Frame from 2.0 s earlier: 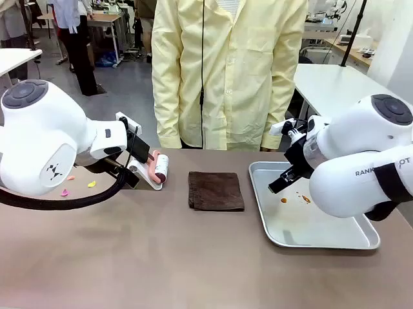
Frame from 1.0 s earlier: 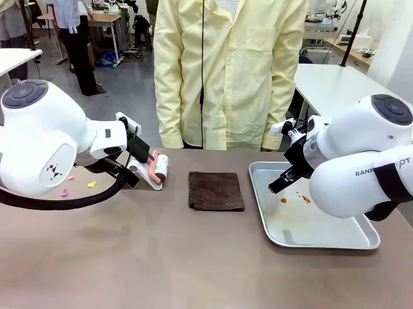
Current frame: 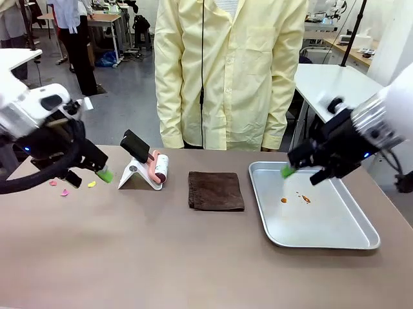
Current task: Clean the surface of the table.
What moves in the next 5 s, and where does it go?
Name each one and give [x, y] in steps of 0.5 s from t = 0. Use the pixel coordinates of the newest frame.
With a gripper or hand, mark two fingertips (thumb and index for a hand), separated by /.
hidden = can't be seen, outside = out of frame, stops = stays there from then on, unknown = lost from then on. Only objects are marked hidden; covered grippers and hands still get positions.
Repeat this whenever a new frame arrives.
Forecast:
robot's left gripper: [111, 181]/[83, 185] [53, 116]/[43, 144] [4, 113]/[2, 146] [16, 113]/[18, 145] [16, 115]/[17, 146] [67, 114]/[58, 140] [116, 119]/[98, 138] [119, 124]/[100, 142] [121, 125]/[101, 143] [127, 116]/[109, 135] [137, 111]/[117, 129]
robot's right gripper: [310, 182]/[283, 173] [360, 135]/[342, 108] outside outside outside [407, 189]/[397, 172] [301, 210]/[280, 205] [262, 186]/[238, 176] [260, 187]/[236, 177] [258, 186]/[233, 178] [246, 171]/[222, 167]

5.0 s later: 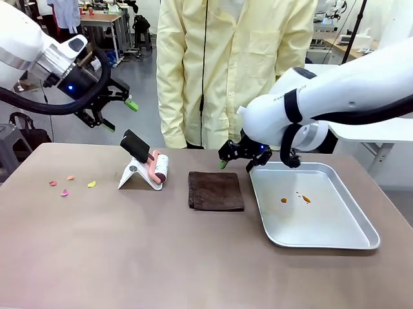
robot's left gripper: [137, 111]/[117, 129] [134, 120]/[113, 136] [136, 130]/[114, 145] [137, 131]/[116, 146] [140, 136]/[118, 150] [141, 139]/[119, 153] [142, 139]/[120, 152] [144, 139]/[121, 153] [143, 142]/[127, 151] [138, 144]/[133, 147] [139, 142]/[134, 145]
robot's right gripper: [246, 171]/[222, 167] [250, 179]/[225, 172] [247, 181]/[223, 174] [247, 182]/[222, 176] [246, 186]/[221, 180] [245, 188]/[220, 182] [240, 190]/[214, 185] [239, 190]/[214, 185] [229, 189]/[223, 188] [227, 187]/[224, 186] [226, 186]/[224, 186]

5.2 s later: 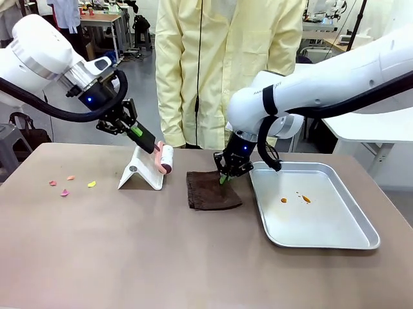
pink lint roller with black handle: [152, 147] [149, 123] [105, 106] [24, 111] [4, 128] [4, 131] stops
brown cloth: [212, 191] [218, 173] [254, 153] [323, 139] [377, 149] [389, 169] [390, 182] stops
human hand: outside outside outside outside outside outside outside outside outside [270, 133]/[274, 140] [277, 129]/[289, 140]
robot's left gripper: [141, 137]/[136, 140] [140, 112]/[136, 117] [79, 90]/[79, 98] outside outside outside stops
robot's right gripper: [224, 184]/[223, 184] [218, 156]/[218, 155] [255, 132]/[255, 130] [339, 116]/[340, 113] [399, 120]/[400, 118] [406, 169]/[408, 167] [408, 161]/[410, 159] stops

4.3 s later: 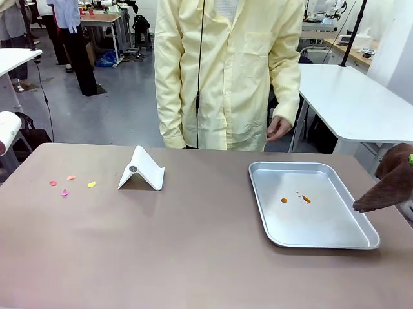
brown cloth: [390, 182] [390, 182] [390, 182] [373, 182] [347, 184] [332, 191] [317, 199] [302, 205] [295, 207] [297, 209] [312, 209]
human hand: [268, 135]/[268, 140] [274, 130]/[283, 140] [281, 126]/[297, 140] [283, 124]/[303, 140] [281, 125]/[300, 141] [275, 127]/[291, 142] [269, 128]/[281, 143] [256, 130]/[254, 138] outside outside outside
robot's right gripper: [408, 161]/[410, 159] [408, 161]/[410, 159] [408, 161]/[410, 159] [378, 168]/[378, 167] [348, 170]/[347, 169] [325, 185]/[324, 184] [305, 193]/[304, 193] [283, 200]/[282, 199] [276, 205]/[275, 204] [280, 210]/[280, 210] [298, 205]/[297, 204]

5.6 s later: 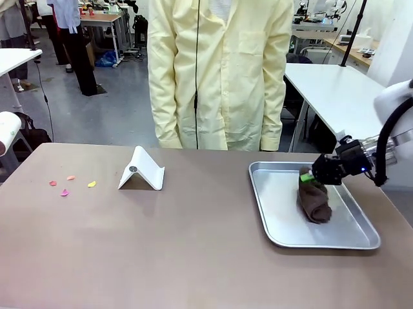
pink lint roller with black handle: [5, 132] [5, 132] [5, 132] [5, 132] [5, 132] [5, 132] [5, 134] [12, 143] [16, 163] [15, 178] [16, 182]
brown cloth: [314, 196] [331, 176] [348, 155] stops
robot's right gripper: [302, 183]/[302, 182] [324, 149]/[325, 148] [360, 137]/[362, 135] stops

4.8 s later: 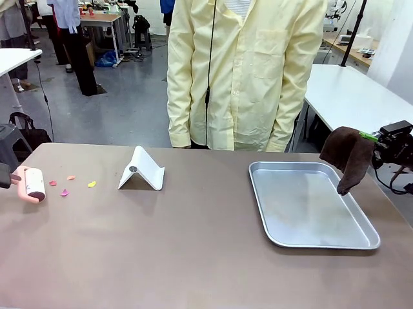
pink lint roller with black handle: [15, 182] [16, 183] [24, 178] [44, 173] [64, 167] [85, 166] [74, 154] [32, 140] [5, 132] [3, 134] [1, 136]
red paper scrap: [53, 183] [53, 183] hidden hidden [86, 178] hidden hidden hidden hidden hidden hidden
peach paper scrap: [71, 178] [71, 178] [71, 178] hidden hidden [111, 167] [103, 153] [53, 131] [19, 119] [11, 122] [6, 124]
robot's left gripper: outside outside [0, 172]/outside [23, 166]/[19, 170] [45, 160]/[41, 165] [68, 160]/[64, 164] [54, 145]/[51, 150] outside outside outside outside

